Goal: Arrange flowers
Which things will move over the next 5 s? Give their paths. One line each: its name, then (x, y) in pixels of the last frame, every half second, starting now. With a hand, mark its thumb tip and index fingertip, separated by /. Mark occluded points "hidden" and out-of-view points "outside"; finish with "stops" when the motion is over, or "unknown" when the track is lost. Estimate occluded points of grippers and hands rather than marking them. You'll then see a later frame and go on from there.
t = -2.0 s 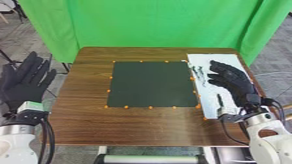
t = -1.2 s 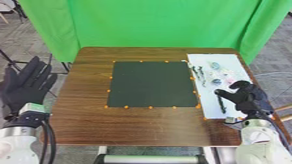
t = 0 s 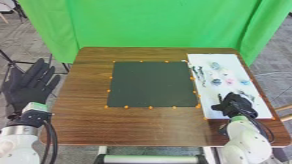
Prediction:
single dark green leafy stem: (222, 103) hidden hidden (218, 100) (213, 94) (176, 82) (148, 77) (133, 83) (141, 96) (139, 97) (133, 98)
left black-gloved robot hand: (14, 68)/(42, 59) (16, 70)/(43, 60) (21, 70)/(46, 61) (22, 70)/(47, 62) (22, 71)/(47, 62) (14, 70)/(40, 61) (5, 70)/(32, 61) (7, 71)/(33, 63) (7, 75)/(34, 66) (18, 76)/(42, 69) (25, 76)/(49, 69)
right black-gloved robot hand: (212, 108)/(224, 99) (222, 109)/(228, 101) (221, 108)/(226, 100) (217, 100)/(221, 95) (209, 91)/(213, 87) (175, 78)/(179, 73) (146, 74)/(147, 68) (132, 86)/(132, 78) (143, 95)/(143, 88) (140, 96)/(141, 89) (134, 98)/(135, 92)

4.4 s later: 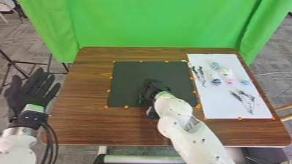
single dark green leafy stem: (141, 97) (134, 98) stops
branched light green sprig: (244, 100) (244, 100) (244, 100) (244, 100) (244, 100) (244, 100) (244, 100) (244, 100) (243, 100) (218, 83) (175, 74)
left black-gloved robot hand: (16, 76)/(41, 68) (24, 76)/(48, 69) (30, 76)/(53, 70) (33, 76)/(56, 71) (31, 77)/(54, 71) (21, 77)/(46, 69) (12, 77)/(37, 67) (10, 77)/(36, 66) (12, 78)/(38, 68) (14, 78)/(41, 68) (21, 77)/(47, 69)
right black-gloved robot hand: (141, 96)/(142, 88) (134, 98)/(136, 92) (131, 99)/(133, 92) (129, 100)/(131, 93) (141, 101)/(144, 91) (187, 97)/(193, 90) (232, 93)/(242, 89) (244, 103)/(252, 96) (245, 104)/(250, 99) (221, 89)/(226, 85) (178, 80)/(184, 75)

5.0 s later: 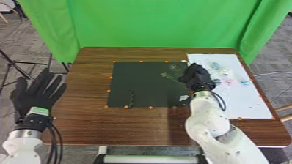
branched light green sprig: (175, 74) (154, 89) (151, 92) (149, 93) stops
forked dark green sprig: hidden (199, 75) (199, 75) (199, 75) (199, 75) (199, 75) hidden hidden hidden (196, 77) (177, 85)
left black-gloved robot hand: (21, 77)/(47, 69) (31, 77)/(56, 70) (33, 78)/(57, 72) (33, 79)/(57, 72) (32, 80)/(56, 73) (32, 80)/(55, 73) (35, 78)/(58, 71) (39, 76)/(62, 68) (40, 76)/(63, 69) stops
right black-gloved robot hand: (178, 80)/(184, 75) (159, 93)/(161, 87) (154, 96)/(157, 89) (151, 97)/(155, 89) (155, 90)/(162, 82) (173, 79)/(182, 71) (182, 78)/(189, 70) (191, 76)/(195, 69) (194, 77)/(197, 71) (197, 80)/(199, 74) (178, 87)/(181, 81)

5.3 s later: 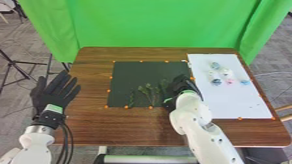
forked dark green sprig: (165, 90) (169, 91) (170, 93) stops
dark blue flower head: (216, 82) (216, 82) (216, 82) (216, 82) (216, 82) hidden hidden hidden (167, 67) (131, 82) (122, 88)
left black-gloved robot hand: (42, 77)/(64, 71) (42, 76)/(65, 70) (38, 77)/(61, 70) (36, 78)/(58, 70) (34, 77)/(56, 69) (34, 76)/(56, 68) (34, 75)/(57, 67) (34, 75)/(57, 66) (31, 77)/(57, 69) (41, 76)/(65, 69) (47, 75)/(70, 68)
right black-gloved robot hand: (167, 91)/(170, 86) (167, 94)/(171, 88) (167, 93)/(174, 85) (178, 83)/(188, 72) (207, 82)/(216, 71) (212, 84)/(219, 75) (210, 86)/(215, 79) (198, 80)/(202, 74) (167, 69)/(169, 63) (132, 84)/(131, 78) (123, 90)/(121, 83)

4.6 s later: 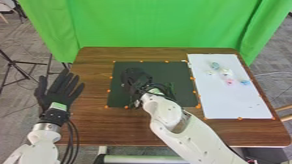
dark blue flower head: (124, 85) (122, 89) (122, 93) (122, 95) hidden (122, 97) stops
left black-gloved robot hand: (42, 76)/(67, 69) (48, 75)/(71, 68) (51, 75)/(70, 68) (55, 75)/(70, 68) (55, 75)/(69, 68) (46, 76)/(65, 69) (39, 76)/(61, 68) (39, 76)/(61, 67) (41, 76)/(63, 67) (44, 76)/(66, 67) (45, 75)/(68, 67)
right black-gloved robot hand: (125, 87)/(123, 81) (122, 91)/(120, 84) (123, 94)/(120, 88) (124, 97)/(120, 89) (127, 96)/(124, 84) (153, 81)/(155, 67) (208, 81)/(216, 69) (226, 86)/(236, 74) (227, 82)/(234, 71) (228, 81)/(232, 74) (224, 86)/(228, 80)

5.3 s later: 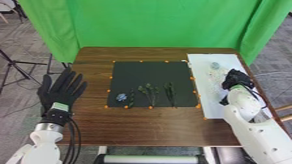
pink flower head: hidden hidden (143, 70) (132, 83) (132, 85) stops
left black-gloved robot hand: (47, 75)/(69, 67) (49, 77)/(71, 70) (57, 76)/(78, 70) (68, 72)/(88, 67) (67, 72)/(87, 68) (63, 73)/(85, 68) (51, 73)/(74, 67) (40, 77)/(65, 69) stops
right black-gloved robot hand: (223, 86)/(227, 80) (177, 74)/(179, 67) (144, 73)/(145, 65) (133, 86)/(132, 78) (133, 88)/(132, 80) (136, 84)/(137, 75) (163, 63)/(172, 50) (227, 63)/(237, 51) (241, 76)/(250, 66) (240, 83)/(246, 75) (239, 87)/(242, 80)

